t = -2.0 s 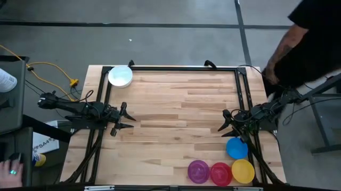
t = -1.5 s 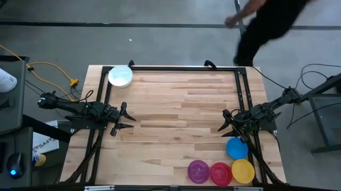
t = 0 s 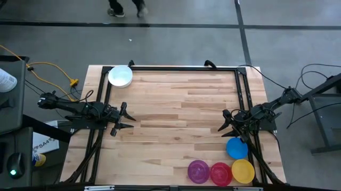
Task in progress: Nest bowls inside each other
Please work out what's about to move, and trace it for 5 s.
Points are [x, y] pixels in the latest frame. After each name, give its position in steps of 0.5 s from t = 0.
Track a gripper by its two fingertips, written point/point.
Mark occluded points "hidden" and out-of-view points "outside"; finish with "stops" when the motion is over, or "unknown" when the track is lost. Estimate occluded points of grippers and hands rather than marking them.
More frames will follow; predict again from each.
robot's right gripper: [221, 136]/[218, 131] [222, 134]/[218, 130] [219, 124]/[217, 119] [220, 119]/[218, 114] [218, 120]/[217, 114] [217, 125]/[217, 119] [226, 134]/[226, 129] [230, 138]/[229, 133] [234, 142]/[232, 137] stops

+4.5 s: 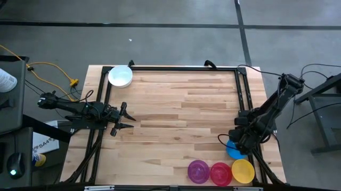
blue bowl: [237, 148] [237, 148] [237, 148] [237, 148] [237, 148] [237, 148] [235, 149] [225, 148] [208, 138] [191, 128] [183, 125]
robot's right gripper: [236, 141]/[236, 136] [234, 140]/[233, 135] [231, 141]/[230, 136] [229, 142]/[228, 137] [230, 142]/[229, 137] [230, 141]/[229, 137] [229, 140]/[229, 139] [226, 136]/[226, 136] [208, 129]/[208, 129] [193, 119]/[193, 119] [177, 120]/[177, 120]

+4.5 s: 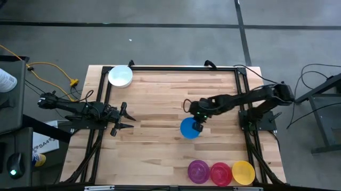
blue bowl: [191, 128] [183, 125] [175, 121] [173, 118] [171, 115] [170, 118] [170, 120] [170, 123] [170, 123] stops
robot's left gripper: [136, 122]/[134, 128] [136, 122]/[134, 128] [136, 120]/[134, 125] [137, 118]/[135, 123] [150, 120]/[148, 125] [155, 120]/[152, 125] [162, 123]/[158, 128] [163, 125]/[159, 130] [163, 126]/[160, 130] [162, 128]/[162, 128] [160, 129]/[160, 129]
robot's right gripper: [193, 119]/[193, 119] [177, 120]/[177, 120] [176, 112]/[176, 112] [179, 111]/[179, 111] [177, 108]/[177, 108] [179, 112]/[179, 112] [175, 113]/[176, 113] [175, 115]/[175, 115] [174, 116]/[174, 116] [174, 116]/[174, 116] [169, 116]/[170, 116]

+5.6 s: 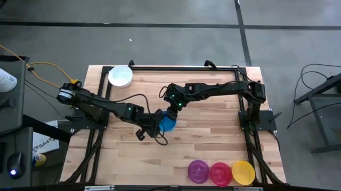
blue bowl: [166, 121] [163, 119] [160, 117] [150, 103] [135, 83] [123, 74] [120, 75] stops
robot's left gripper: [160, 128]/[160, 128] [159, 129]/[159, 129] [156, 129]/[156, 129] [147, 110]/[147, 110] [135, 88]/[135, 88] [127, 78]/[127, 78] [124, 79]/[124, 79] [126, 82]/[126, 83] [125, 80]/[126, 82] [126, 79]/[127, 80] [129, 79]/[130, 80]
robot's right gripper: [166, 115]/[168, 111] [168, 117]/[170, 113] [173, 112]/[174, 108] [179, 117]/[180, 113] [179, 122]/[181, 118] stops

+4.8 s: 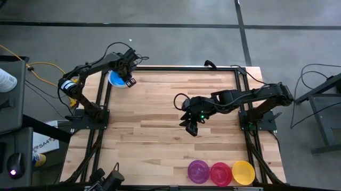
robot's left gripper: [125, 77]/[126, 79] [143, 87]/[144, 89] [154, 114]/[153, 116] [154, 125]/[153, 127] [156, 126]/[155, 128] [158, 125]/[157, 128] [161, 126]/[160, 128] [164, 126]/[164, 129] [167, 131]/[167, 134] [168, 134]/[168, 137] [168, 134]/[167, 137]
robot's right gripper: [180, 124]/[181, 120] [186, 119]/[189, 114] [200, 129]/[204, 125] [211, 147]/[215, 146] [222, 166]/[226, 166] [227, 170]/[229, 168] [238, 171]/[238, 167] [237, 168]/[236, 164] [238, 168]/[237, 164] [235, 166]/[234, 163] [234, 165]/[233, 161]

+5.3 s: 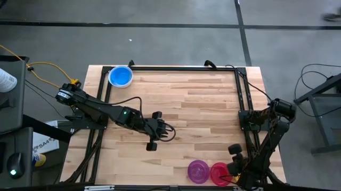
yellow bowl: [244, 172] [243, 173] [245, 171] [228, 156] [212, 142] [197, 131] [189, 132] [184, 131] [184, 131] [183, 132] [182, 133]
robot's right gripper: [235, 163]/[235, 161] [238, 162]/[238, 162] [241, 157]/[241, 157] [233, 147]/[233, 147] [212, 133]/[212, 133] [202, 124]/[202, 124] [190, 125]/[190, 125] [188, 122]/[188, 122] [188, 123]/[188, 123] [186, 124]/[186, 124] [185, 127]/[185, 127]

